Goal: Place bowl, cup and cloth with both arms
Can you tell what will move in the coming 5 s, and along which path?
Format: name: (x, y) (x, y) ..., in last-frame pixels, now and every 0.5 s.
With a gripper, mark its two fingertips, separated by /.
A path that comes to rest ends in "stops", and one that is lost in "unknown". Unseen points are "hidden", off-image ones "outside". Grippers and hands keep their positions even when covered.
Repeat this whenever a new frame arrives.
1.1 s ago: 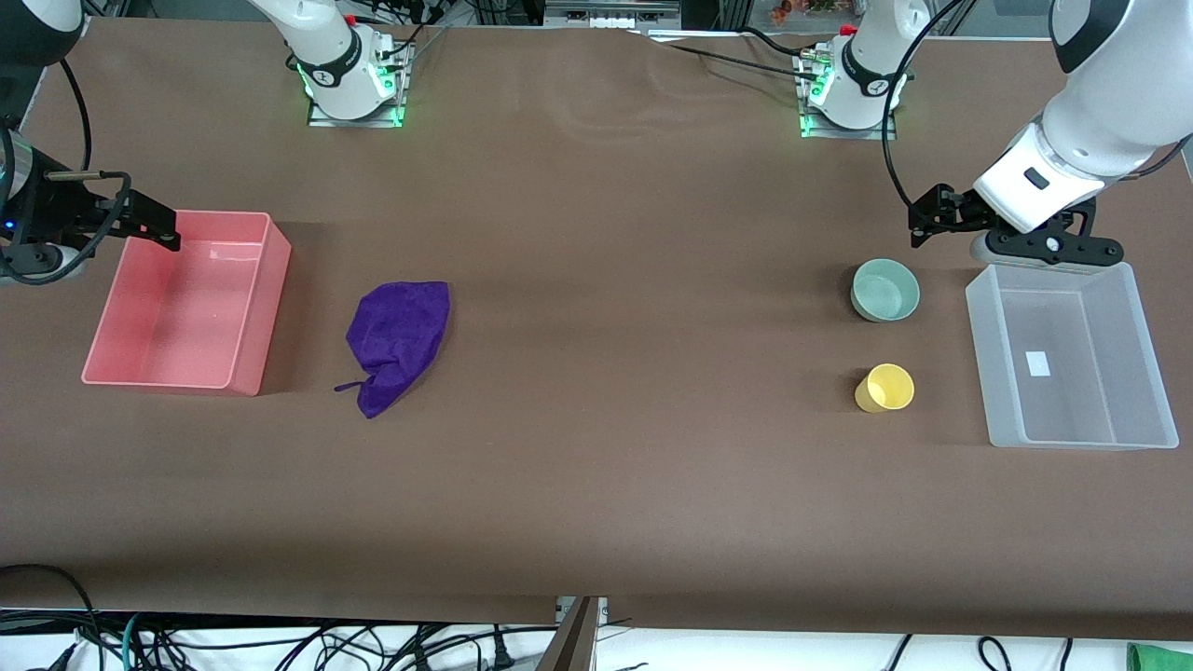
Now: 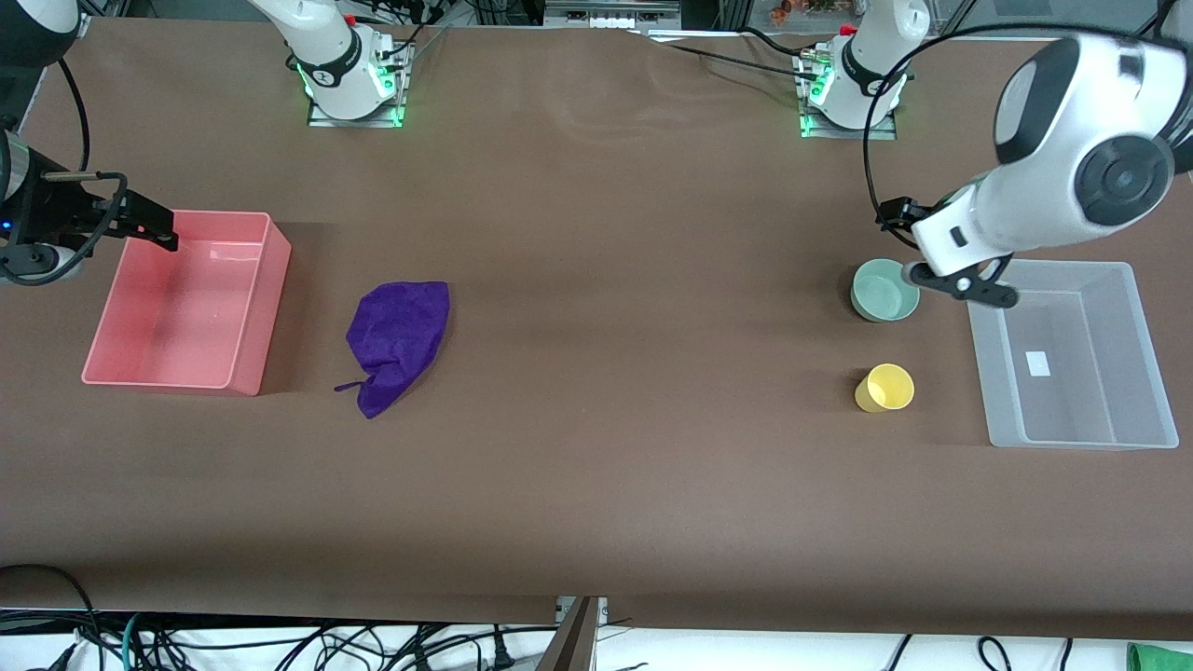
green bowl: (885, 289) (885, 289) (885, 289) (885, 292) (949, 285) (1023, 311) (1036, 337) stops
purple cloth: (397, 341) (397, 341) (397, 341) (397, 341) (397, 341) (333, 337) (199, 285) (191, 286) (226, 298) stops
robot's left gripper: (888, 225)/(948, 241) (881, 275)/(921, 311) (878, 300)/(905, 336) (891, 318)/(897, 328) (955, 317)/(956, 318) (1062, 340)/(1063, 342) (1055, 359)/(1061, 371) (1048, 354)/(1080, 401) (921, 370)/(961, 401) (892, 394)/(911, 407) (910, 391)/(912, 392)
robot's right gripper: (93, 249)/(171, 244) (149, 279)/(218, 273) (285, 346)/(341, 338) (362, 361)/(411, 357) (385, 364)/(412, 362) (345, 345)/(348, 344) (159, 272)/(162, 272) (140, 264)/(150, 261) (106, 280)/(163, 266) (55, 263)/(133, 241) (85, 233)/(160, 223)

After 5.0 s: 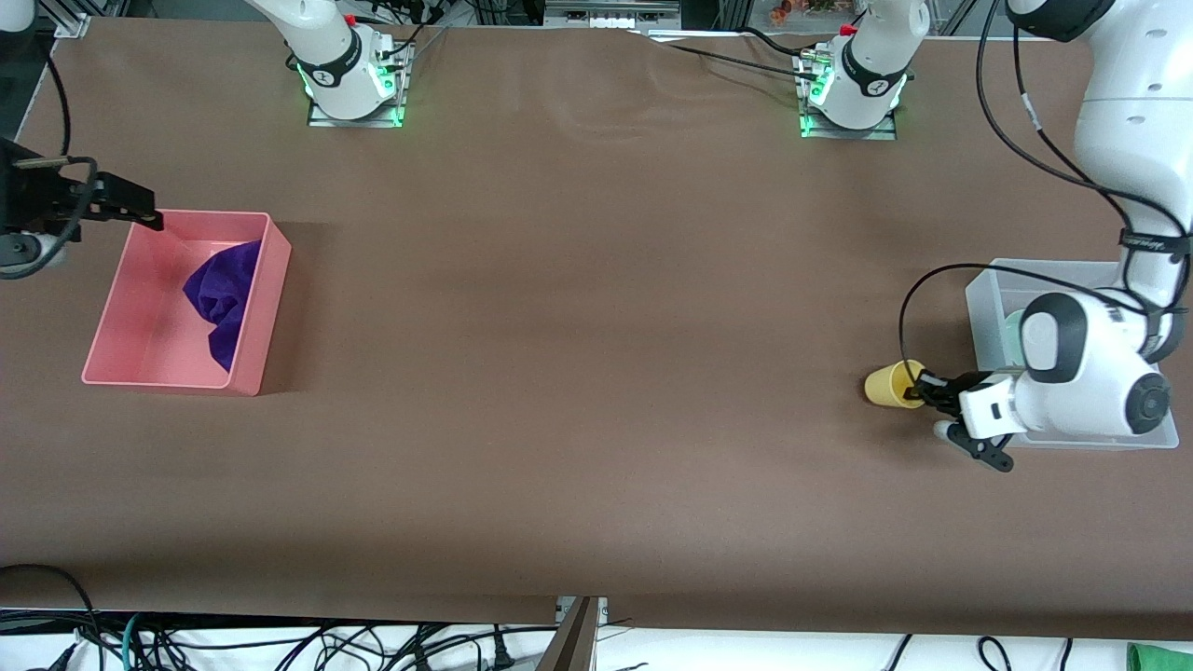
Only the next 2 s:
yellow cup: (895, 384) (1024, 335) (1036, 335) (1033, 330) hidden
robot's left gripper: (908, 394)/(909, 394) (1044, 349)/(1046, 351) (1073, 342)/(1076, 345) (1058, 329)/(1092, 362) (962, 313)/(1006, 347)

